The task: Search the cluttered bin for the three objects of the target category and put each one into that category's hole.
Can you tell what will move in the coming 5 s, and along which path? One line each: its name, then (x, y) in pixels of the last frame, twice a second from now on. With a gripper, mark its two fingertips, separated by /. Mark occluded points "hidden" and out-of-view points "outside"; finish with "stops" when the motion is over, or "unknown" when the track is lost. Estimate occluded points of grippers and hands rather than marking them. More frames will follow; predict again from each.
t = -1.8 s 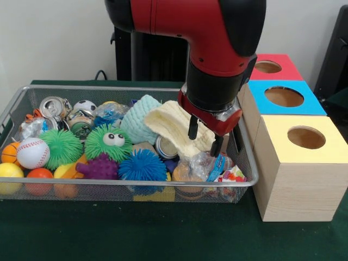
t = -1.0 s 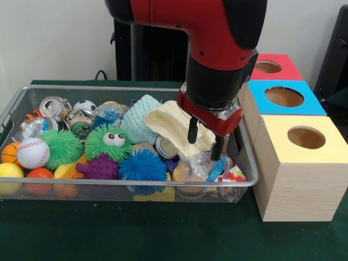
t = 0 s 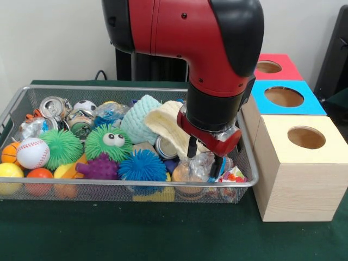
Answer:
crushed plastic bottle with blue label: (209, 167) (202, 165) (195, 162) (189, 162) (188, 160) (187, 160) (186, 160) (193, 158) stops
gripper: (206, 172)/(189, 160) (202, 172)/(184, 160) (198, 182)/(180, 171) (199, 187)/(180, 175) (193, 182)/(187, 178) (189, 179)/(189, 179) (190, 178)/(190, 178) (202, 135)/(202, 135) (211, 118)/(211, 118) (213, 135)/(213, 135) (218, 141)/(218, 141)

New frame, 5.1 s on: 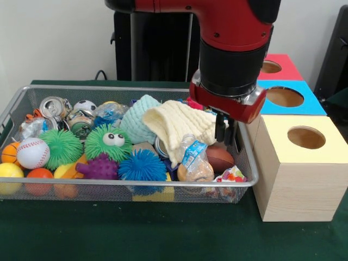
gripper: (219, 142)/(219, 142) (240, 148)/(215, 146) (259, 151)/(232, 151) (275, 152)/(248, 156) (266, 154)/(243, 163) (239, 134)/(217, 145) (221, 102)/(198, 113) (205, 69)/(178, 77) (170, 61)/(142, 68) (142, 63)/(114, 68) (166, 34)/(141, 40)

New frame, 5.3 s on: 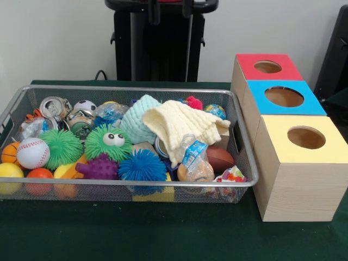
gripper: (181, 16)/(158, 22) (208, 22)/(187, 29) (223, 44)/(203, 51) (220, 56)/(201, 64) (211, 82)/(191, 90) (203, 96)/(183, 102) (201, 85)/(180, 84) (198, 84)/(175, 80) (167, 130)/(141, 126) (185, 139)/(158, 136) (214, 130)/(188, 130)

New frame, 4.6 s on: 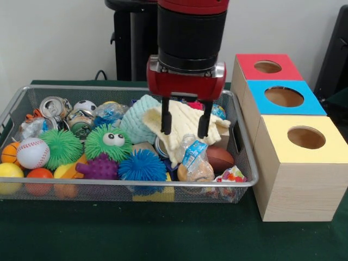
crushed plastic bottle with blue label: (194, 157) (194, 157) (194, 157) (194, 157) (194, 157) (194, 157) (194, 157) (200, 160) (211, 166) (214, 167) (214, 164)
gripper: (191, 137)/(164, 134) (215, 131)/(189, 131) (211, 136)/(185, 137) (203, 138)/(178, 140) (199, 111)/(175, 114) (203, 109)/(179, 111) (211, 128)/(189, 131) (220, 158)/(198, 162) (229, 177)/(208, 182) (230, 178)/(208, 184) (225, 166)/(203, 171)

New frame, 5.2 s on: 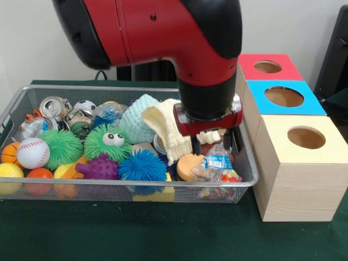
gripper: (219, 146)/(197, 151) (217, 133)/(194, 138) (217, 123)/(194, 124) (209, 105)/(186, 100) (197, 85)/(174, 76) (193, 71)/(170, 60) (203, 66)/(181, 55) (208, 65)/(186, 54) (205, 83)/(184, 73) (204, 99)/(183, 89) (227, 112)/(207, 102)

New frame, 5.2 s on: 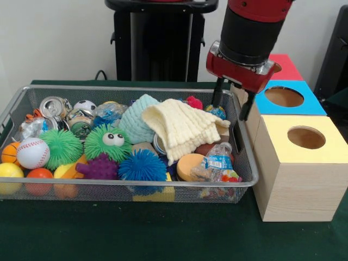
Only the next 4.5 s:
gripper: (233, 115)/(213, 106) (221, 135)/(202, 126) (200, 148)/(182, 138) (222, 136)/(204, 127) (239, 130)/(219, 121) (212, 151)/(193, 141) (209, 157)/(191, 147) (217, 156)/(197, 146) (220, 171)/(200, 160) (222, 176)/(203, 166)

